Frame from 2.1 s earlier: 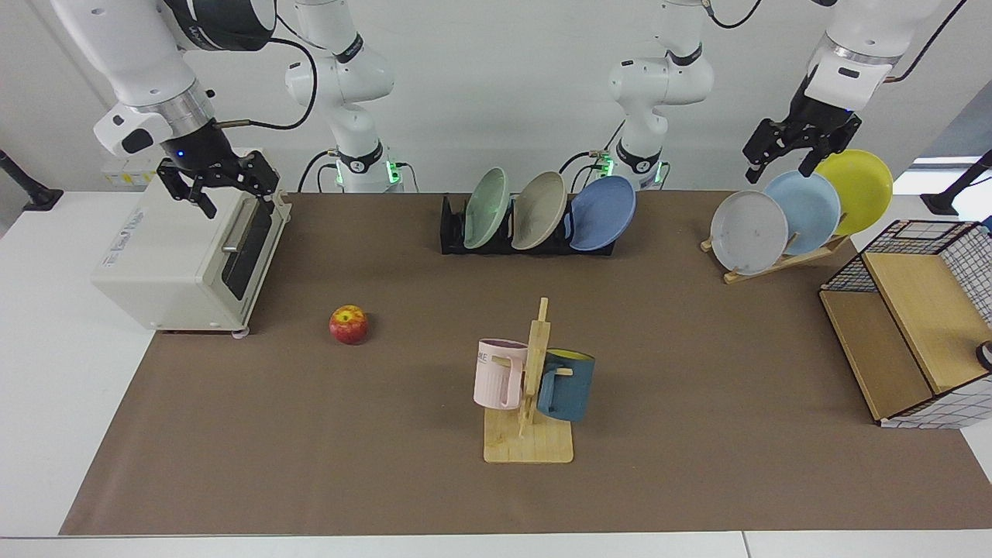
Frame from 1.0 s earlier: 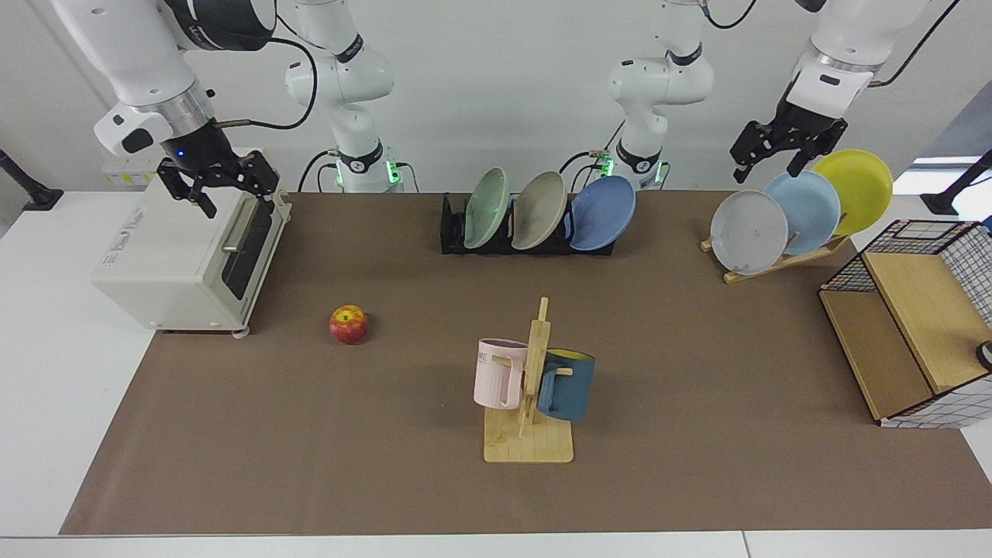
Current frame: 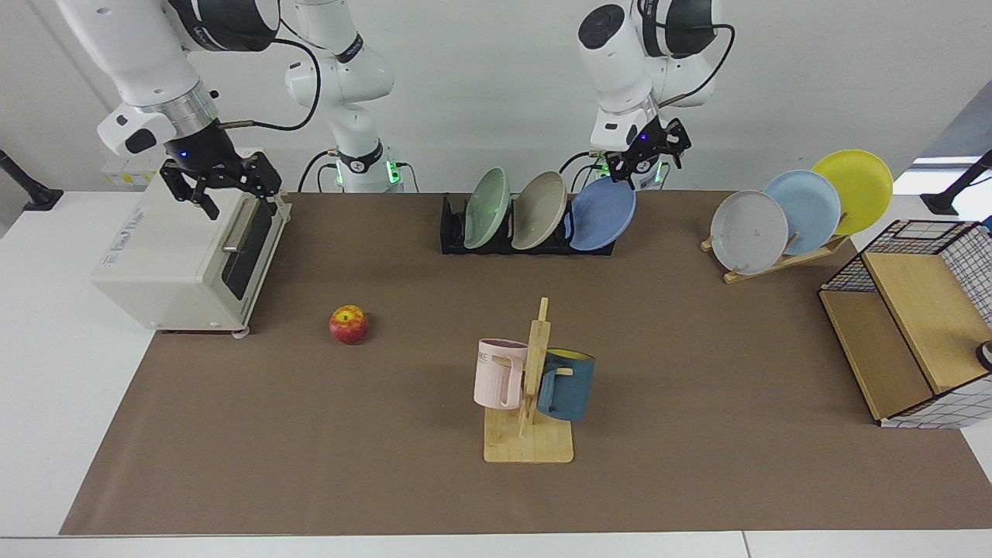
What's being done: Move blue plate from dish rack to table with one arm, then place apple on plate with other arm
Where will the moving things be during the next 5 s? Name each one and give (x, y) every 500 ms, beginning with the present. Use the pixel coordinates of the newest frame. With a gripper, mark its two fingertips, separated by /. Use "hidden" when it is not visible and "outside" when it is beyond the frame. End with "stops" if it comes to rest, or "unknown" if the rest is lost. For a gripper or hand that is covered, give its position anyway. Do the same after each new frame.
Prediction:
blue plate: (600, 212) (600, 212) (600, 212) (600, 212) (600, 212) (600, 214) (601, 215) (638, 199) (667, 233) (614, 278) (556, 301)
red apple: (349, 324) (349, 324) (349, 324) (349, 324) (349, 324) (347, 325) (344, 325) (321, 319) (309, 281) stops
left gripper: (214, 217)/(274, 211) (217, 243)/(277, 240) (235, 306)/(293, 307) (286, 327)/(340, 331) (311, 331)/(361, 334) (321, 330)/(366, 333) (324, 329)/(364, 332) (301, 322)/(343, 326) (287, 284)/(332, 289) stops
right gripper: (631, 186)/(679, 167) (628, 209)/(673, 192) (620, 211)/(664, 192) (624, 207)/(655, 196) (626, 206)/(653, 197) (628, 204)/(648, 197) (631, 201)/(640, 198) (669, 178)/(679, 175) (714, 219)/(720, 212) (658, 269)/(656, 258) (598, 296)/(595, 285)

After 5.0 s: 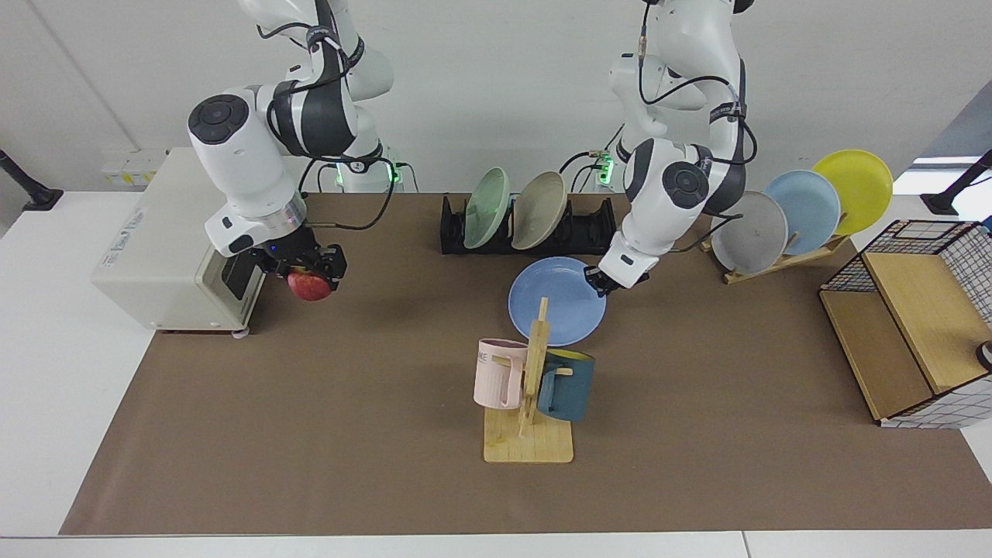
blue plate: (556, 301) (540, 301) (532, 302) (516, 298) stops
red apple: (310, 282) (325, 279) (371, 271) (388, 271) (393, 273) (407, 264) (429, 258) (507, 264) (512, 281) stops
left gripper: (288, 284)/(333, 288) (304, 281)/(349, 287) (351, 273)/(393, 279) (368, 270)/(410, 278) (373, 271)/(414, 279) (386, 264)/(428, 272) (408, 256)/(450, 264) (488, 266)/(525, 271) (492, 283)/(530, 286) (482, 278)/(532, 282) (455, 266)/(506, 269)
right gripper: (598, 296)/(595, 285) (581, 296)/(577, 285) (574, 298)/(569, 288) (559, 295)/(552, 287) (574, 293)/(565, 289) (614, 263)/(662, 261) (704, 216)/(756, 210) (739, 187)/(794, 180) (759, 193)/(814, 186) stops

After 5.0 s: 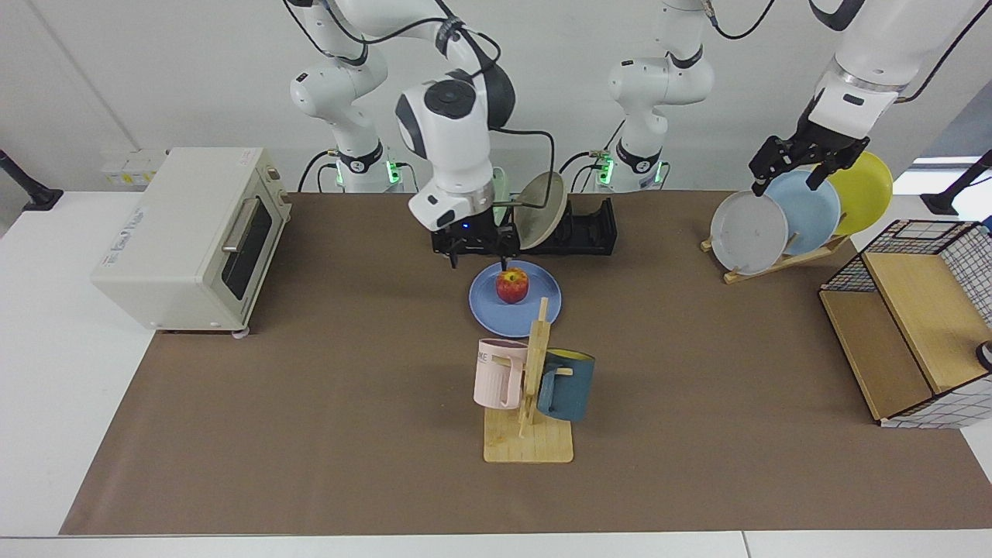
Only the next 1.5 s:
left gripper: (454, 265)/(505, 268) (252, 245)/(308, 244) (238, 232)/(295, 230) (238, 230)/(297, 231)

